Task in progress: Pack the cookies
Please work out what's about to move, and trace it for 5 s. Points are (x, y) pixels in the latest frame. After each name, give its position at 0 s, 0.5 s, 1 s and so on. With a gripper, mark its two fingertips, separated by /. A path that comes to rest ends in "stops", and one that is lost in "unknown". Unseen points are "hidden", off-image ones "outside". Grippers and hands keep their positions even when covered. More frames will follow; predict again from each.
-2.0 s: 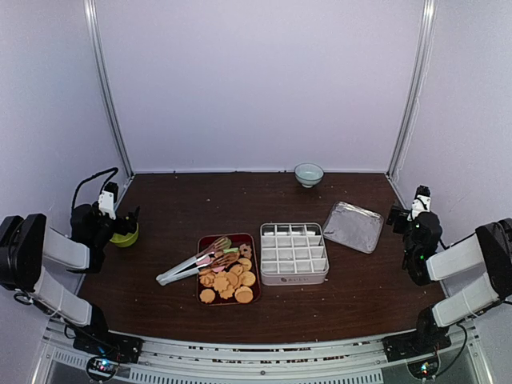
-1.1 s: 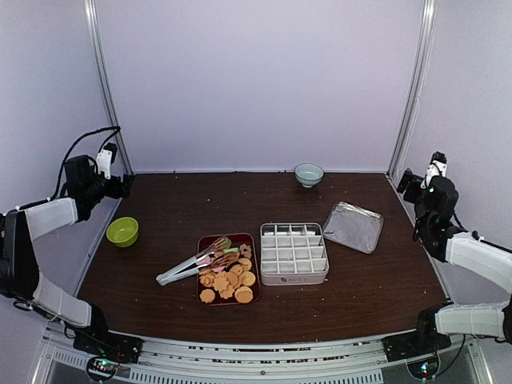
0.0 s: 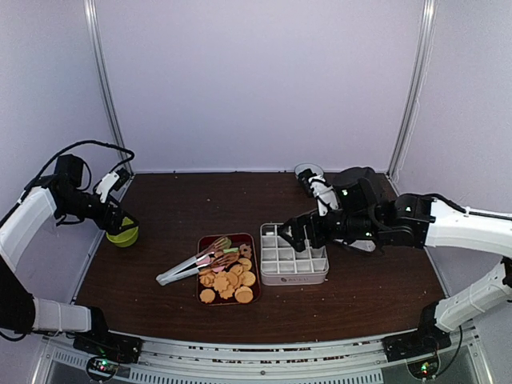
metal tongs with white handles: (198, 262) (198, 262) (198, 262) (198, 262) (198, 262) (200, 250) (205, 225) (210, 182) (210, 185) (208, 194) (221, 202)
robot's left gripper: (123, 208)/(138, 223) (167, 238)/(171, 254) (190, 244)/(193, 254) (196, 247)/(198, 255) (194, 253)/(195, 261) (196, 257)/(196, 258) (200, 234)/(200, 236) (216, 182)/(215, 183) (217, 193)/(216, 193) (220, 198)/(212, 200) (198, 196)/(185, 213)
robot's right gripper: (279, 231)/(308, 218) (276, 241)/(304, 230) (290, 238)/(316, 231) (292, 236)/(316, 230) (292, 237)/(316, 231) (299, 236)/(322, 230) (293, 235)/(316, 230) (237, 192)/(258, 191) (216, 171)/(228, 173) (216, 172)/(217, 172) (225, 181)/(226, 181)

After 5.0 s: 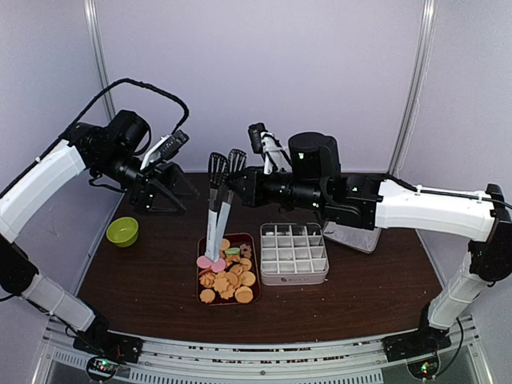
metal tongs with white handles: (221, 202) (201, 202) (204, 205) (210, 202) (213, 210) (216, 233) (220, 257) (220, 250) (228, 237) (234, 237) (234, 258)
robot's left gripper: (198, 196)/(185, 213) (203, 207)/(194, 217) (203, 208)/(202, 209) (204, 197)/(202, 198) (194, 179)/(179, 196) (189, 208)/(176, 230) (193, 227)/(185, 243) (193, 241)/(193, 241) (195, 222)/(195, 223) (195, 221)/(194, 222) (200, 208)/(189, 229)
robot's right gripper: (225, 181)/(226, 181) (205, 179)/(206, 179) (207, 184)/(208, 184) (224, 181)/(224, 181) (215, 180)/(216, 180) (225, 238)/(225, 238) (213, 237)/(214, 237) (204, 237)/(214, 229) (232, 241)/(245, 232) (236, 235)/(236, 234) (237, 243)/(238, 242)

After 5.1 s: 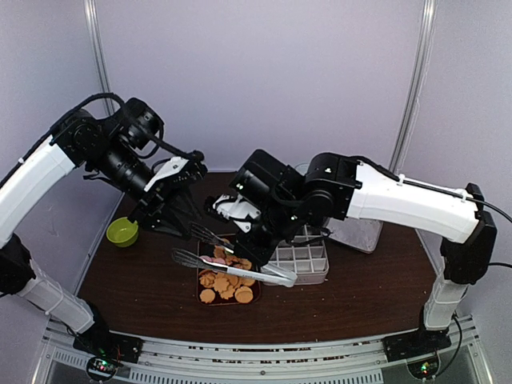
metal tongs with white handles: (234, 262) (236, 256) (236, 248) (237, 215) (237, 178) (238, 164) (239, 165) (238, 169) (238, 170) (238, 172) (238, 174)
robot's left gripper: (199, 219)/(189, 238) (195, 244)/(190, 256) (193, 249)/(193, 250) (201, 198)/(201, 198) (203, 193)/(203, 193) (201, 194)/(201, 194) (200, 195)/(200, 195) (198, 198)/(198, 199) (197, 201)/(196, 201) stops
robot's right gripper: (238, 252)/(238, 250) (234, 247)/(235, 246) (220, 245)/(241, 222) (289, 164)/(306, 162) (256, 171)/(263, 169) (257, 161)/(255, 160) (262, 155)/(254, 157) (247, 162)/(241, 164) (251, 166)/(245, 167) (257, 166)/(253, 166) (249, 169)/(249, 167)

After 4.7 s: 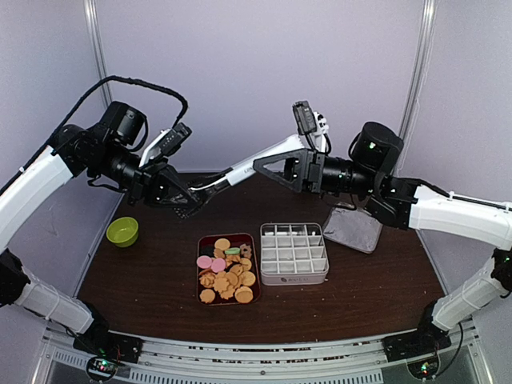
metal tongs with white handles: (238, 174) (237, 175) (239, 176) (245, 190) (232, 220) (219, 229) (223, 223) (230, 217) stops
robot's left gripper: (196, 203)/(196, 203) (196, 204)/(195, 204) (196, 204)/(194, 208) (188, 187)/(184, 207) (139, 186)/(150, 205) (139, 207)/(150, 226) (140, 211)/(150, 230) stops
robot's right gripper: (254, 166)/(252, 165) (249, 170)/(249, 168) (248, 173)/(248, 171) (250, 184)/(254, 181) (228, 229)/(235, 224) (212, 235)/(217, 229) (216, 233)/(223, 226) (226, 221)/(237, 211) (225, 224)/(236, 215) (223, 224)/(235, 215) (228, 220)/(235, 216)

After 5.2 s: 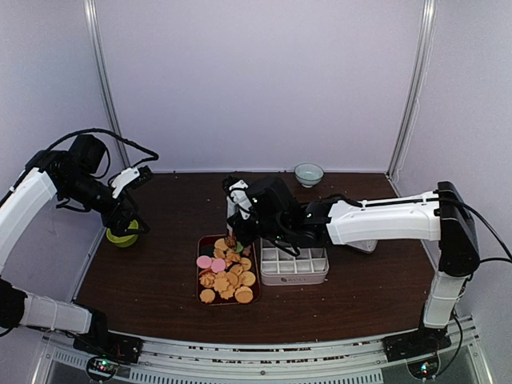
metal tongs with white handles: (234, 218) (234, 218) (235, 218) (239, 212) (248, 195) (261, 187) (271, 194) (266, 199) (238, 221) (169, 238) (167, 239)
green round cookie: (237, 247) (237, 247) (237, 247) (240, 241) (246, 226) (257, 220) (269, 228) (266, 230) stops
robot's left gripper: (139, 210)/(148, 230) (139, 210)/(148, 230) (139, 210)/(148, 230) (139, 210)/(148, 230) (139, 210)/(148, 231) (139, 213)/(147, 233) (139, 213)/(147, 233) (138, 214)/(147, 234) (138, 214)/(146, 235) (144, 218)/(151, 236) (153, 227)/(161, 244)
robot's right gripper: (230, 221)/(237, 216) (230, 219)/(241, 212) (229, 219)/(242, 212) (231, 219)/(241, 214) (235, 210)/(246, 205) (263, 192)/(274, 188) (265, 195)/(276, 191) (263, 199)/(278, 194) (263, 190)/(277, 185) (251, 197)/(264, 191) (258, 198)/(273, 192)

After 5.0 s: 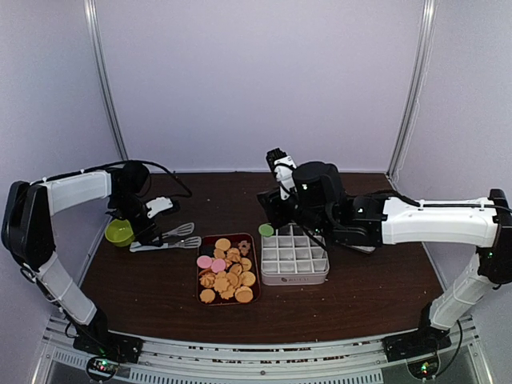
metal tongs with white handles: (167, 239) (167, 238) (166, 238) (168, 224) (184, 148) (189, 154) (189, 161) (193, 176) (198, 200) (203, 224) (207, 241)
robot's left gripper: (154, 228)/(161, 245) (162, 230)/(165, 239) (165, 228)/(166, 230) (169, 227)/(169, 228) (189, 146)/(189, 146) (199, 151)/(198, 151) (198, 152)/(198, 152) (181, 154)/(177, 168) (171, 196)/(159, 222) (176, 228)/(168, 243) (177, 239)/(173, 247)
robot's right gripper: (258, 197)/(273, 192) (259, 199)/(273, 194) (259, 200)/(272, 195) (259, 200)/(271, 195) (248, 179)/(263, 174) (206, 176)/(217, 173) (190, 183)/(196, 181) (215, 208)/(216, 208) (247, 237)/(247, 236) (236, 249)/(237, 249) (232, 248)/(232, 247)

